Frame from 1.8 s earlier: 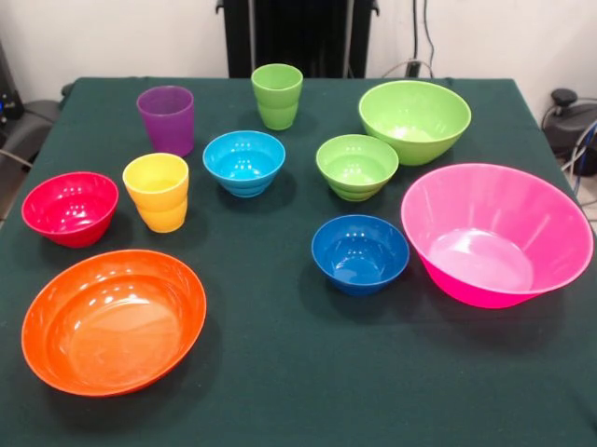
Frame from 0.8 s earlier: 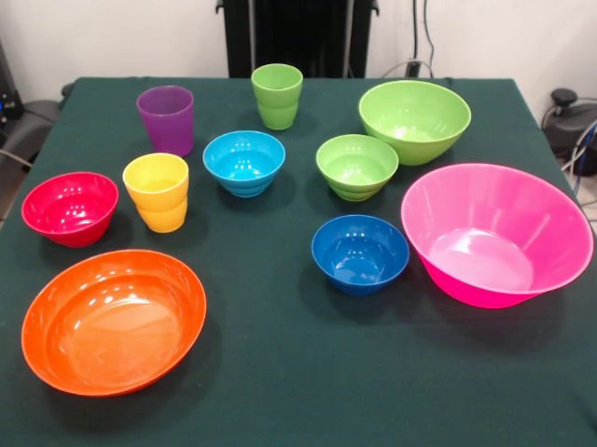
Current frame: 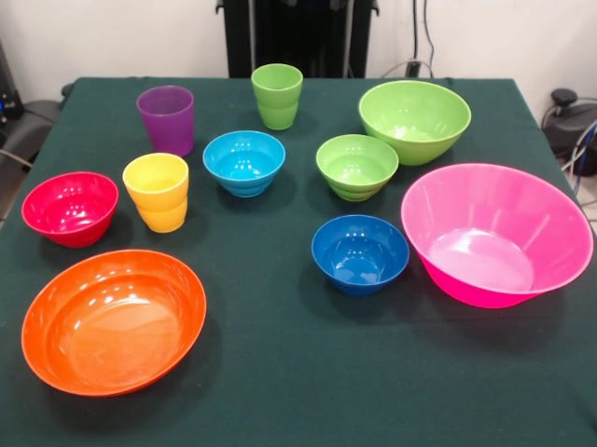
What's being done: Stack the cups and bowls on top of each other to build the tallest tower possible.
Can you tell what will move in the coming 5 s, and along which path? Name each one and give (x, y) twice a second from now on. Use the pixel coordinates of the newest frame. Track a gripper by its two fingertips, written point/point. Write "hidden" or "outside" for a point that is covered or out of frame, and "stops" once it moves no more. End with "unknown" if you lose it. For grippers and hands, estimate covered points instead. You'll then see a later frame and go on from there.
red gripper with black fingers: (292, 5)/(333, 8) (284, 31)/(326, 34) (290, 53)/(329, 56) (299, 78)/(336, 80) (308, 97)/(343, 97) (306, 95)/(342, 95) (302, 96)/(338, 96) (296, 99)/(333, 100) (287, 109)/(324, 111) (284, 104)/(322, 105) (282, 88)/(321, 90)

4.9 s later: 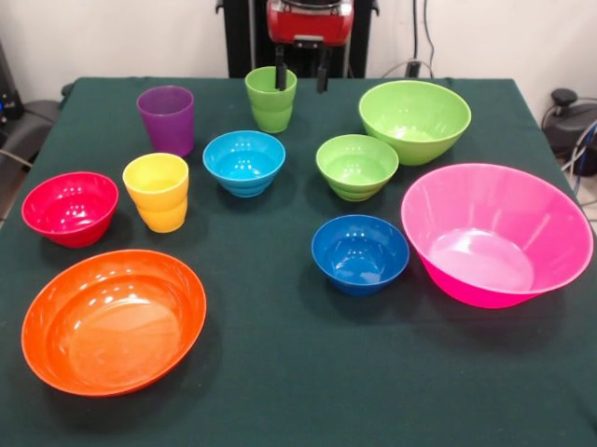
red gripper with black fingers: (282, 89)/(321, 91) (281, 82)/(321, 84) (279, 88)/(320, 90) (279, 101)/(322, 102) (280, 106)/(324, 107) (275, 114)/(321, 115) (264, 120)/(312, 121) (257, 129)/(307, 130) stops

